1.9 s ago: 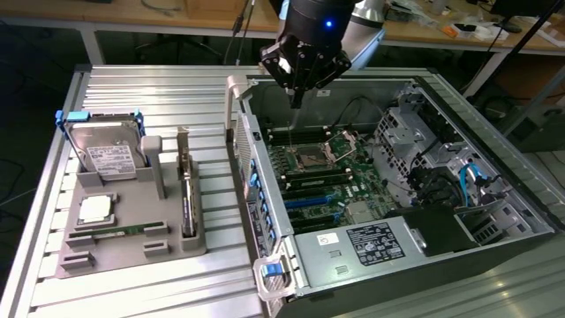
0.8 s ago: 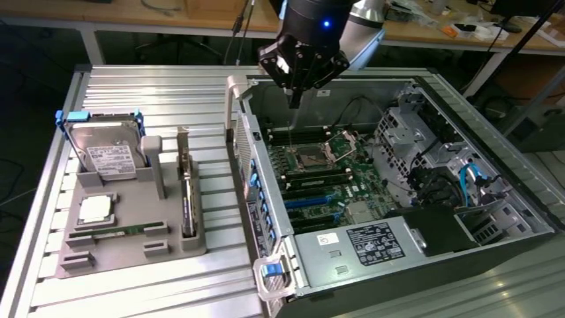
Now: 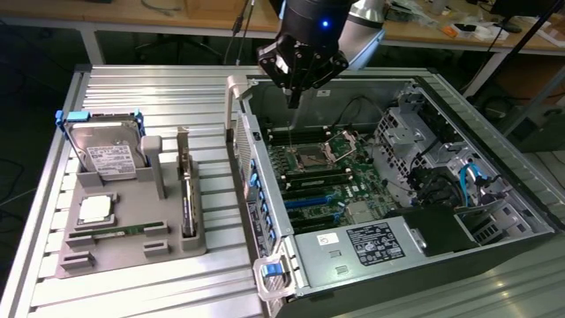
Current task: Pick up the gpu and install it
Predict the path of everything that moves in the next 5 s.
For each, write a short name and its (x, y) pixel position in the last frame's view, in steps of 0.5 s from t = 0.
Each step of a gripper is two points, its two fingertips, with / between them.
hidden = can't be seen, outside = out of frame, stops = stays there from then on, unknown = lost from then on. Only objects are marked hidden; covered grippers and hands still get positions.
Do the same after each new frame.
gripper: (292, 104)/(291, 104) (291, 105)/(291, 105) (289, 105)/(289, 105) (288, 105)/(288, 105) (287, 105)/(287, 105) (286, 105)/(286, 105) (285, 105)/(284, 105) (284, 105)/(283, 105) (282, 105)/(281, 105) stops

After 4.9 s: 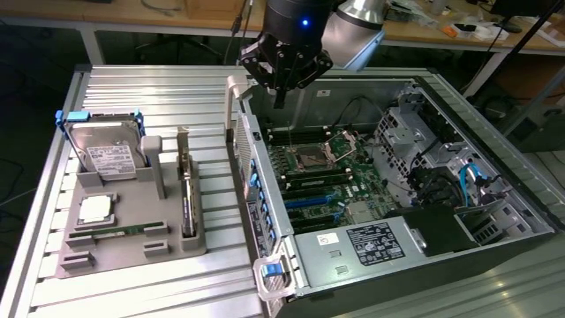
gripper: (278, 105)/(277, 105) (277, 105)/(276, 105) (276, 105)/(276, 105) (275, 105)/(274, 105) (273, 105)/(273, 105) (270, 105)/(270, 105) (266, 105)/(265, 105) (261, 106)/(260, 106) (256, 106)/(255, 106) (251, 106)/(251, 106) (246, 106)/(245, 106)

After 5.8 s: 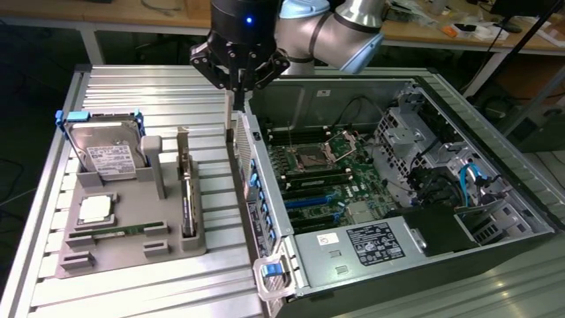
gripper: (238, 107)/(238, 107) (236, 107)/(235, 107) (233, 107)/(233, 107) (230, 107)/(230, 107) (228, 107)/(228, 107) (226, 107)/(225, 107) (224, 107)/(223, 107) (222, 107)/(222, 107) (220, 107)/(220, 107) stops

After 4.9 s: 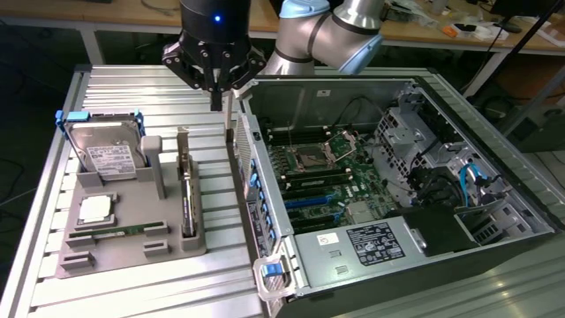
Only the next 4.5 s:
gripper: (217, 107)/(217, 107) (215, 107)/(215, 108) (211, 108)/(211, 108) (208, 108)/(208, 108) (205, 108)/(205, 108) (203, 108)/(203, 108) (203, 108)/(202, 108) (203, 108)/(202, 108) (203, 108)/(202, 108) (209, 108)/(196, 108)

